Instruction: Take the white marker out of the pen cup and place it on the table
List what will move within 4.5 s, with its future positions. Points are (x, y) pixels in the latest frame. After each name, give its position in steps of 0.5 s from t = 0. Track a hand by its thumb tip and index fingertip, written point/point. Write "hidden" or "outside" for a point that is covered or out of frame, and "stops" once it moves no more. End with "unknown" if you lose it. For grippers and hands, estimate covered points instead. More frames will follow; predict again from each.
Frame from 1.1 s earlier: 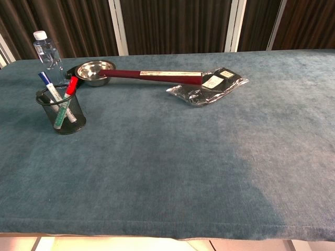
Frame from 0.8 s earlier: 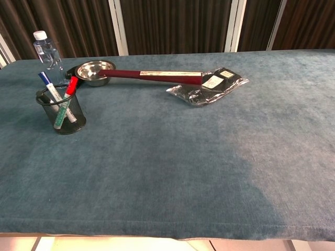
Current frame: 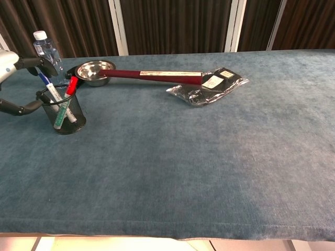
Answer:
white marker with black cap: (52, 106) (52, 105) (53, 105) (50, 100) (47, 70) (102, 65) (139, 88) (161, 103) (179, 109) (179, 109)
five-fingered robot hand: (41, 102)/(56, 75) (46, 101)/(53, 84) (47, 100)/(51, 92) (43, 90)/(44, 86) (32, 52)/(34, 48) (93, 51)/(95, 48) (135, 77)/(139, 49) (103, 80)/(112, 29) (47, 67)/(56, 15) outside

